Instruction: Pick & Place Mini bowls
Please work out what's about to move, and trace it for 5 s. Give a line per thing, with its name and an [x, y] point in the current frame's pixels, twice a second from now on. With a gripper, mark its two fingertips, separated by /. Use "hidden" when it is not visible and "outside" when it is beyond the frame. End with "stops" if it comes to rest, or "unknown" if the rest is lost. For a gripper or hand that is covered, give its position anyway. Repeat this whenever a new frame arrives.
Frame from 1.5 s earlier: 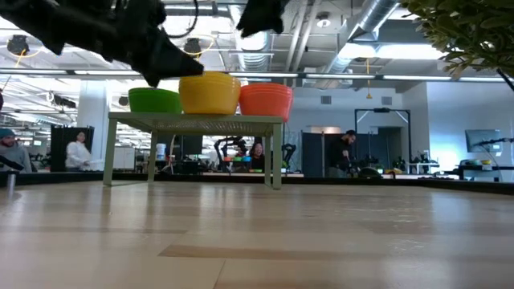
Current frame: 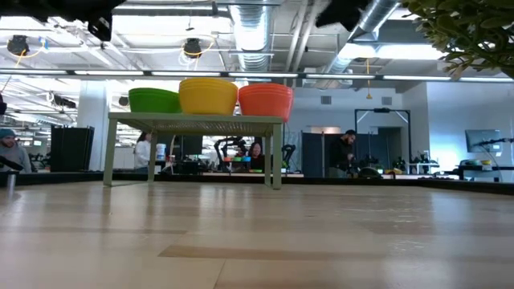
robot's left gripper: outside [121, 12]/[121, 11] [121, 16]/[120, 16] [122, 25]/[121, 25] stops
robot's right gripper: [314, 22]/[314, 23] [366, 24]/[366, 24] [390, 30]/[390, 30] [400, 52]/[399, 52] [406, 50]/[406, 50] stops

